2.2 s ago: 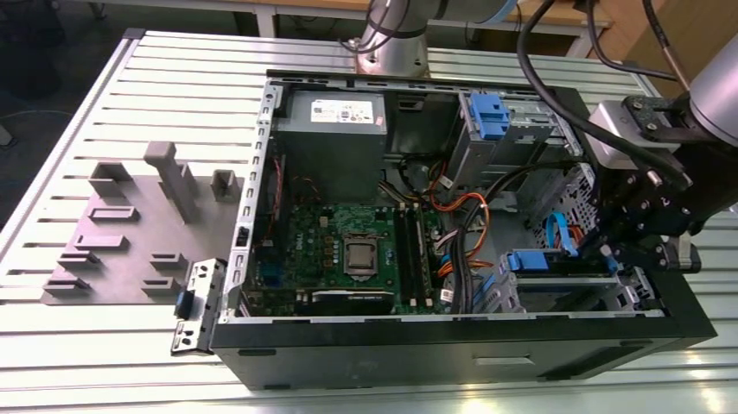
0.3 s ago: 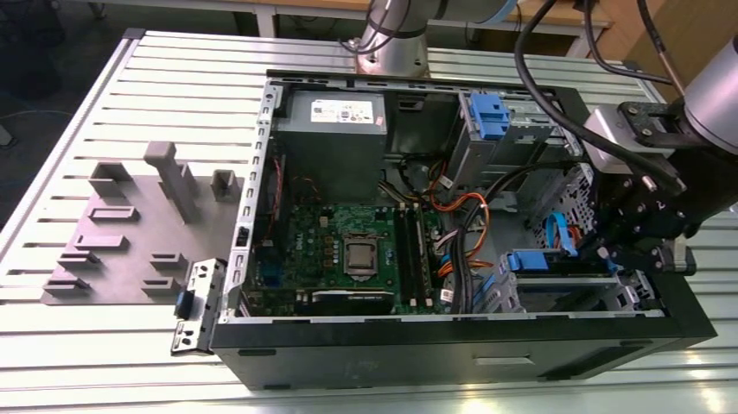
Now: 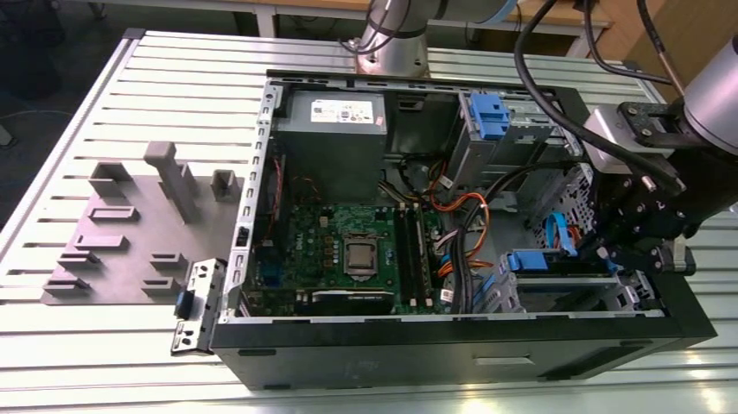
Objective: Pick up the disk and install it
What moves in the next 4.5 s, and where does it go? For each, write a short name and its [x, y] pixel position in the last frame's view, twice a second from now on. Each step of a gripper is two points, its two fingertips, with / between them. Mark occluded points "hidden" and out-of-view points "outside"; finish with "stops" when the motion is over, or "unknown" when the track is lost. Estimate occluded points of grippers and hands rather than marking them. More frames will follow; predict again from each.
black robot gripper: [578, 259]/[574, 252] [578, 259]/[574, 251] [579, 262]/[573, 248] [581, 263]/[575, 244] [586, 261]/[579, 238] [594, 254]/[586, 230] [601, 248]/[593, 224] [603, 246]/[595, 222] [602, 246]/[594, 222] [596, 246]/[588, 222]

